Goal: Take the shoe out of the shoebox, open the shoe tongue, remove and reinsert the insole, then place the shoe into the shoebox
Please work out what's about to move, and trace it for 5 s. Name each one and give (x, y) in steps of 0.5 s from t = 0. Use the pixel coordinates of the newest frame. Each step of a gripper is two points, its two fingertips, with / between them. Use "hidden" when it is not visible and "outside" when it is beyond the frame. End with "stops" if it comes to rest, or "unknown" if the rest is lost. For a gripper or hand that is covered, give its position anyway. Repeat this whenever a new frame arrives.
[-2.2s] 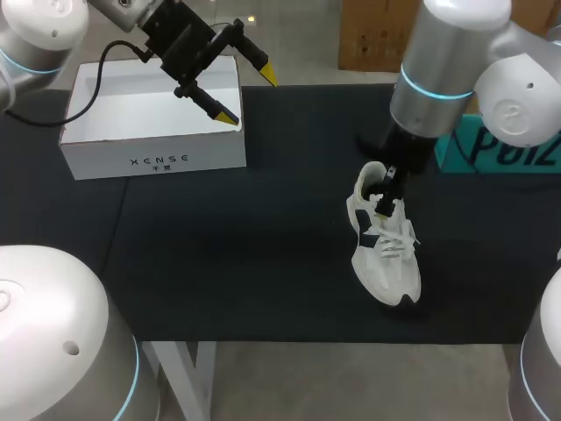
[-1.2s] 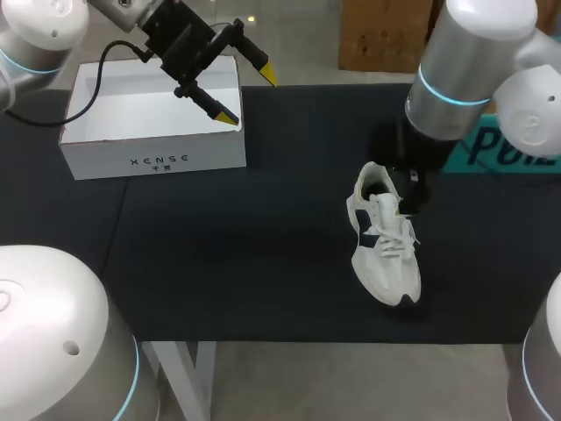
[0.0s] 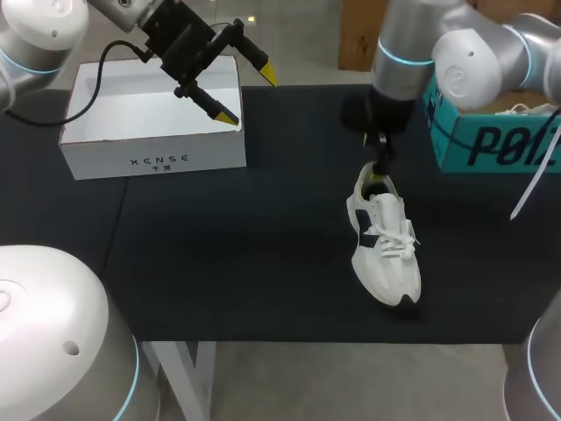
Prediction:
white sneaker: (384, 238) (383, 240) (382, 242) (370, 235) (366, 197) (386, 162) (416, 140) (446, 118) (449, 80) (480, 64) (490, 56)
robot's right gripper: (375, 179)/(370, 148) (371, 194)/(365, 164) (369, 190)/(367, 173) (370, 182)/(369, 179) (377, 144)/(377, 140) (421, 75)/(421, 71) (488, 60)/(490, 56) (491, 61)/(493, 58) (509, 38)/(511, 35) (547, 33)/(551, 31) outside

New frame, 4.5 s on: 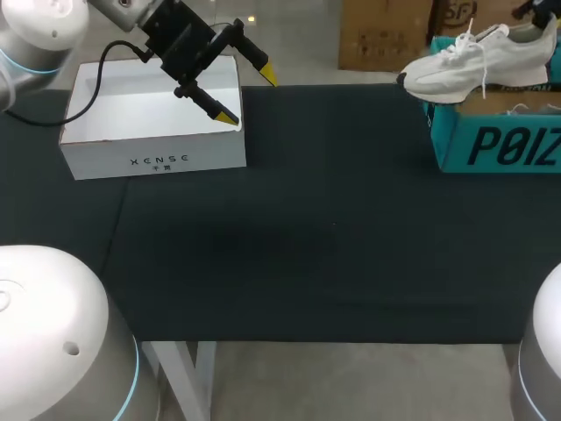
white sneaker: (480, 64) (490, 56) (500, 48) (510, 40) (524, 49) (532, 57) (531, 66) (529, 76) (526, 85) (522, 94) (519, 99)
robot's right gripper: (547, 33)/(551, 31) outside outside outside outside outside outside outside outside outside outside

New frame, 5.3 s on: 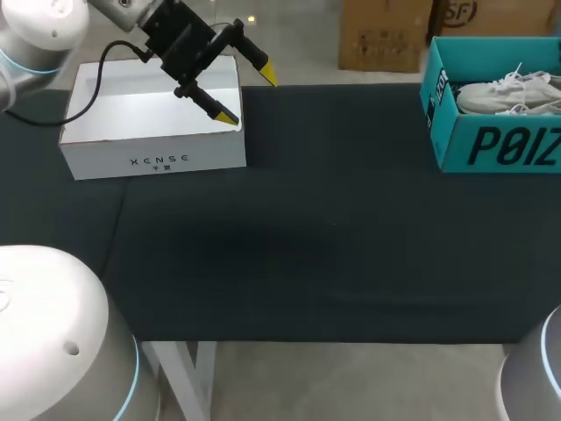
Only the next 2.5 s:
robot's left gripper: (273, 87)/(239, 122) (273, 86)/(239, 122) (254, 78)/(209, 106) (245, 87)/(196, 107) (231, 92)/(190, 113) (217, 87)/(194, 119)

